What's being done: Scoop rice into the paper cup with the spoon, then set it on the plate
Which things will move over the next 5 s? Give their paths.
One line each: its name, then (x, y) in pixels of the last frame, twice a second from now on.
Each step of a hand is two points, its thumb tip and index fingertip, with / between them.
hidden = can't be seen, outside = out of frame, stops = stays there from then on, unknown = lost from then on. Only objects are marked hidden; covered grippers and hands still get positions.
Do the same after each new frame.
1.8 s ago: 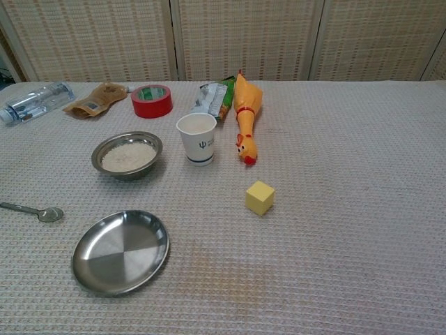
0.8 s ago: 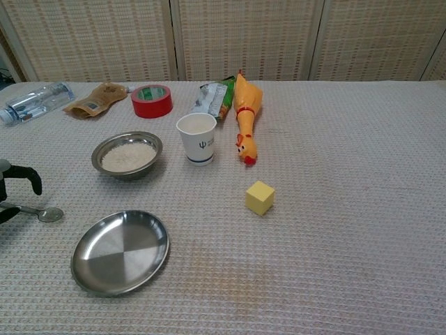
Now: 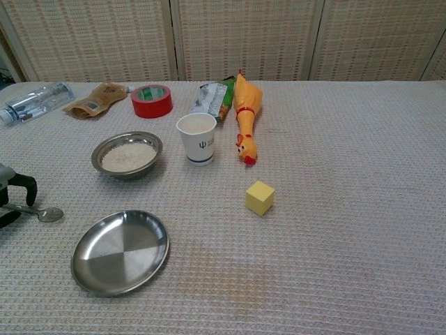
clear plastic spoon: (34, 211) (33, 212) (30, 209) (24, 202) (44, 159) (69, 123) (93, 128) (98, 130) (104, 139) (110, 145) (112, 148)
five-fingered robot hand: (19, 213)/(30, 204) (19, 213)/(25, 207) (16, 210)/(21, 203) (6, 202)/(10, 195) (23, 155)/(28, 149) (49, 117)/(53, 111) (77, 122)/(84, 115) (84, 123)/(91, 117) (91, 133)/(99, 127) (96, 139)/(104, 134) (98, 142)/(103, 136)

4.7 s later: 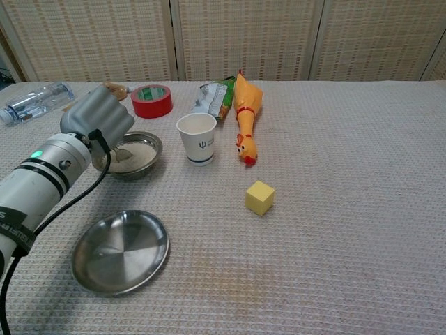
clear plastic spoon: (112, 147) (111, 146) (102, 138) (99, 133) (115, 126) (145, 109) (161, 111) (169, 108) (174, 108) (174, 104) (171, 97)
five-fingered robot hand: (98, 142)/(105, 136) (96, 141)/(100, 134) (84, 132)/(88, 126) (80, 128)/(83, 124) (94, 122)/(97, 118) (122, 104)/(125, 100) (139, 105)/(143, 100) (149, 100)/(152, 94) (155, 98)/(160, 91) (156, 94)/(163, 87) (150, 87)/(156, 79)

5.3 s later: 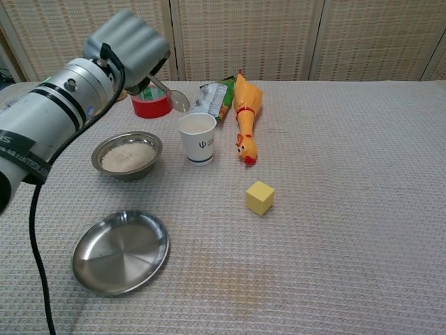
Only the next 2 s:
clear plastic spoon: (169, 92) (127, 165) (147, 223) (126, 245) (125, 245)
five-fingered robot hand: (147, 82)/(152, 75) (107, 161)/(112, 156) (126, 219)/(132, 213) (105, 235)/(119, 225) (95, 198)/(133, 151)

